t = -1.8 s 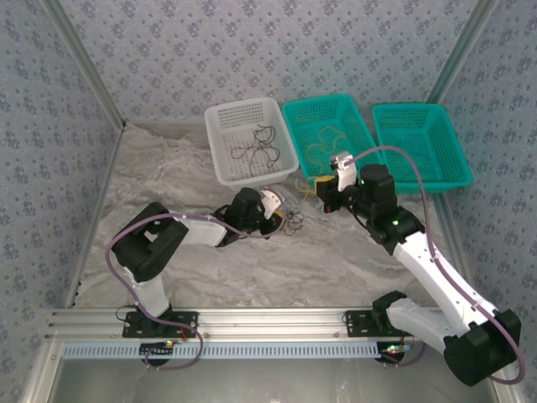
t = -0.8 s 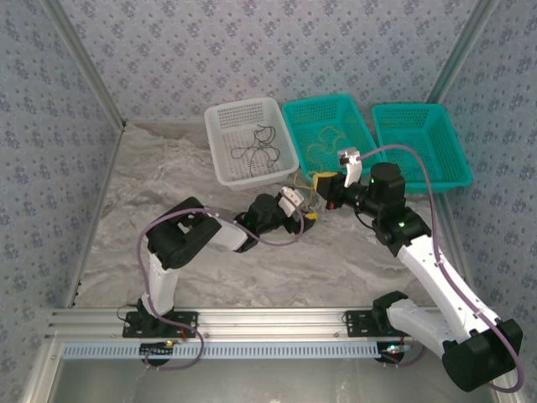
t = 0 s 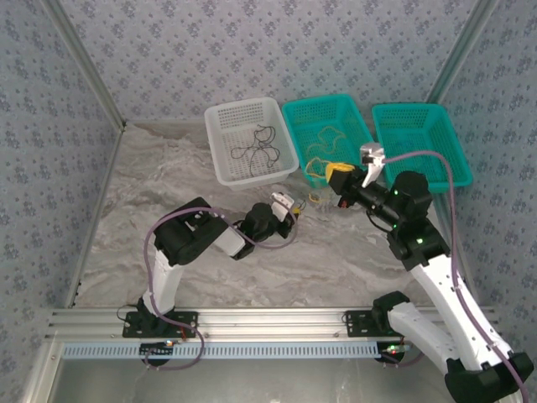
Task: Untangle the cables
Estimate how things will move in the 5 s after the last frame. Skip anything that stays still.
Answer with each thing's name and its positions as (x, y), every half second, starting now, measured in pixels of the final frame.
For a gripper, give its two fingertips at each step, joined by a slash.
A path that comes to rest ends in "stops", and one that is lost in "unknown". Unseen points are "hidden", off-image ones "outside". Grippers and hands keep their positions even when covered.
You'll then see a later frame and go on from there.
yellow cable: (317, 174) (323, 169) (326, 162) (322, 157) (316, 154) stops
blue cable: (299, 207) (287, 208) (280, 210) (280, 210) (279, 210) (279, 211) (280, 215) (284, 226) (284, 233) stops
black cable: (295, 211) (289, 211) (285, 212) (284, 213) (284, 213) (284, 215) (284, 219) (291, 231) (294, 237) stops
robot's left gripper: (297, 210)/(298, 210) (288, 213)/(288, 213) (281, 211)/(281, 212) (280, 213)/(281, 213) (280, 213)/(280, 213) (283, 215)/(283, 215) (284, 220)/(285, 221) (282, 234)/(292, 240) (267, 211)/(286, 214) (256, 223)/(272, 223) (263, 217)/(278, 222)
robot's right gripper: (327, 167)/(328, 167) (352, 152)/(352, 152) (351, 153)/(352, 153) (345, 134)/(346, 134) (333, 137)/(360, 144) (338, 152)/(366, 159) (333, 188)/(361, 195) (322, 205)/(349, 211) (308, 218)/(332, 225) (299, 226)/(320, 231) (295, 223)/(320, 228)

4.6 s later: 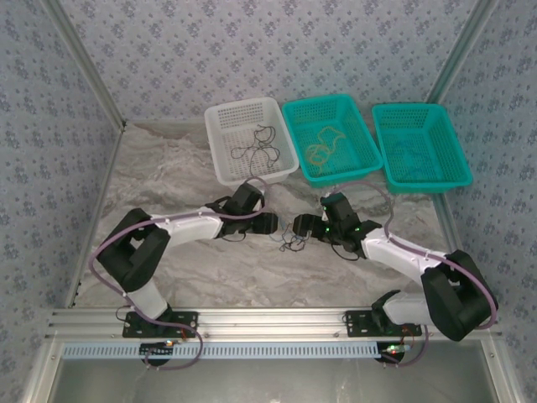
blue cable: (283, 233) (283, 233) (283, 233) (283, 233) (283, 228) (281, 219) (278, 209) (275, 200) (275, 195) (274, 189) (304, 189)
robot's left gripper: (258, 223)/(274, 224) (264, 217)/(278, 222) (267, 217)/(276, 221) (269, 218)/(276, 220) (274, 211)/(274, 211) (274, 199)/(274, 199) (272, 197)/(272, 197) (267, 194)/(267, 194) (267, 191)/(267, 191) (258, 180)/(258, 180) (250, 178)/(252, 172)
robot's right gripper: (297, 225)/(321, 231) (295, 223)/(320, 229) (295, 223)/(321, 228) (295, 223)/(320, 229) (293, 225)/(312, 228) (287, 221)/(303, 223) (276, 218)/(295, 215) (284, 205)/(298, 210) (280, 196)/(289, 202) (287, 190)/(288, 191) (313, 178)/(313, 178)

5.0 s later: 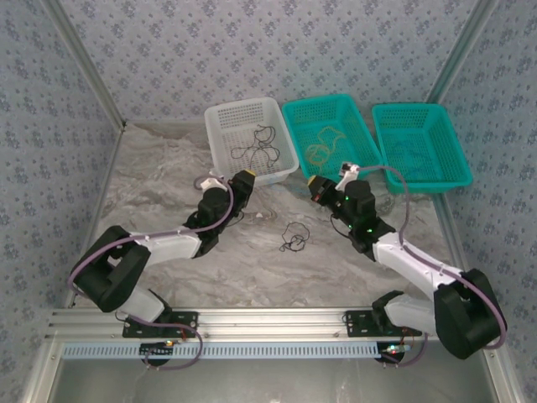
blue cable: (302, 189) (327, 193) (360, 180) (393, 166) (413, 158) (413, 160) (413, 160) hidden hidden hidden hidden
robot's left gripper: (251, 178)/(252, 173) (242, 190)/(248, 169) (239, 193)/(247, 172) (240, 194)/(250, 174) (240, 194)/(252, 176) (240, 195)/(254, 178) (245, 188)/(263, 175) (261, 190)/(286, 189) (275, 216)/(298, 228) (280, 225)/(295, 233) (286, 229)/(287, 230)
robot's right gripper: (311, 178)/(311, 179) (344, 171)/(344, 171) (388, 138)/(389, 139) (428, 116)/(429, 116) (433, 131)/(440, 134) (417, 143)/(446, 154) (406, 149)/(435, 162) (371, 167)/(398, 180) (361, 171)/(388, 183) stops

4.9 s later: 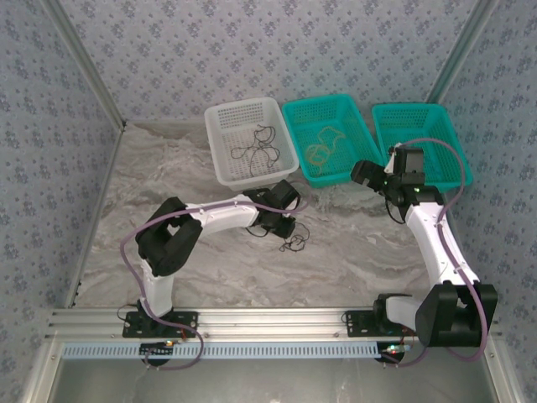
black cable: (294, 237) (294, 236) (297, 216) (299, 205) (303, 211) (309, 215) (308, 209) (321, 210) (318, 209) (316, 207) (315, 205)
robot's left gripper: (284, 229)/(288, 231) (288, 227)/(288, 227) (295, 205)/(295, 205) (297, 190)/(297, 190) (303, 192)/(303, 192) (303, 193)/(303, 193) (288, 188)/(288, 188) (277, 198)/(291, 203) (292, 217)/(303, 227) (297, 213)/(305, 223) (304, 211)/(308, 216)
robot's right gripper: (358, 171)/(385, 183) (357, 171)/(383, 183) (342, 178)/(366, 186) (321, 198)/(335, 201) (310, 196)/(320, 199) (303, 197)/(305, 197) (312, 198)/(313, 198) (322, 198)/(323, 198) (322, 195)/(323, 195) (319, 189)/(320, 190) (318, 188)/(319, 189)

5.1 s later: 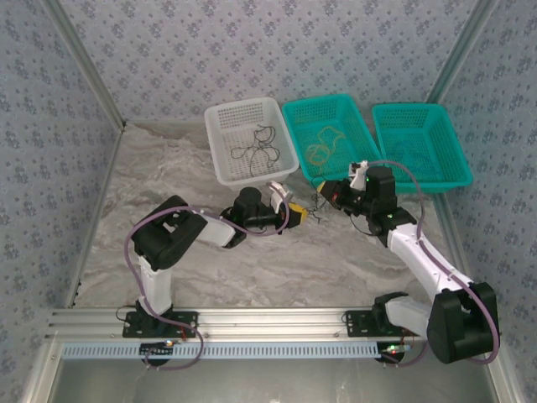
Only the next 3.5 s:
black cable: (315, 204) (312, 190) (301, 177) (272, 152) (255, 141) (251, 144) (252, 150) (253, 156)
robot's left gripper: (305, 212)/(306, 213) (263, 185)/(263, 185) (230, 168)/(230, 168) (219, 152)/(219, 152) (217, 137)/(217, 137) (223, 134)/(223, 134) (229, 139)/(255, 139) (165, 174)/(195, 170)
robot's right gripper: (318, 188)/(319, 189) (359, 187)/(360, 187) (358, 189)/(359, 189) (326, 164)/(326, 164) (279, 128)/(280, 128) (287, 143)/(313, 144) (352, 176)/(384, 182) (385, 204)/(414, 218)

